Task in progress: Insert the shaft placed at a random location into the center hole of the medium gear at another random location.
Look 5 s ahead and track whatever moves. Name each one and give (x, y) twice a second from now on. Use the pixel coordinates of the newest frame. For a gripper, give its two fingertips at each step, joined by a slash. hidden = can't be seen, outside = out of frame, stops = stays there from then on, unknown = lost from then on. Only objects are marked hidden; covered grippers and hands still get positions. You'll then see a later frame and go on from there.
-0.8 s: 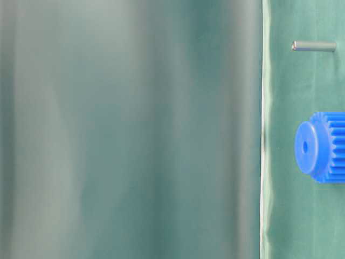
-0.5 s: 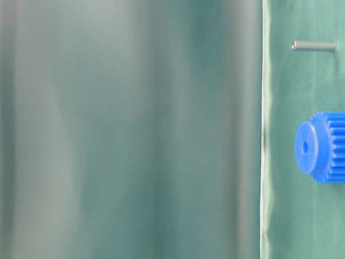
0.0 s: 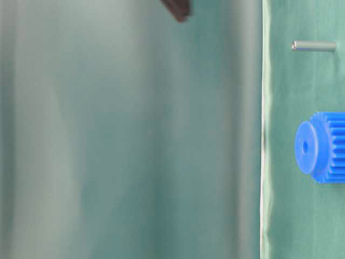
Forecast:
silver metal shaft: (314, 46) (314, 46) (314, 46) (303, 48) (292, 50) (263, 51) (240, 59) (248, 106) (257, 138) (265, 142) (273, 146)
black robot gripper: (188, 15)/(181, 21) (268, 43)/(252, 44) (306, 53)/(287, 51) (291, 54)/(279, 52) (275, 54)/(270, 53) (247, 56)/(243, 54) (224, 64)/(220, 62) (231, 111)/(227, 109) (239, 144)/(235, 141) (247, 148)/(242, 145) (255, 153)/(250, 150)

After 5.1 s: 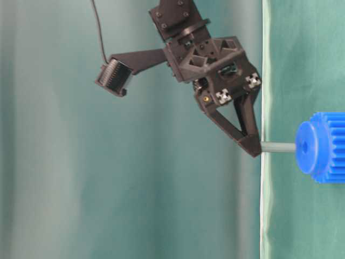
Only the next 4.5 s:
silver metal shaft: (275, 147) (283, 150) (276, 148) (283, 147) (291, 147) (300, 147) (310, 146) (317, 146) stops
black robot gripper: (257, 154)/(252, 151) (267, 159)/(262, 155) (258, 157)/(254, 153) (266, 156)/(261, 152) (274, 155)/(269, 152) (285, 155)/(280, 151) (295, 154)/(290, 150) (305, 156)/(294, 149) (290, 160)/(270, 149) (252, 162)/(235, 151)

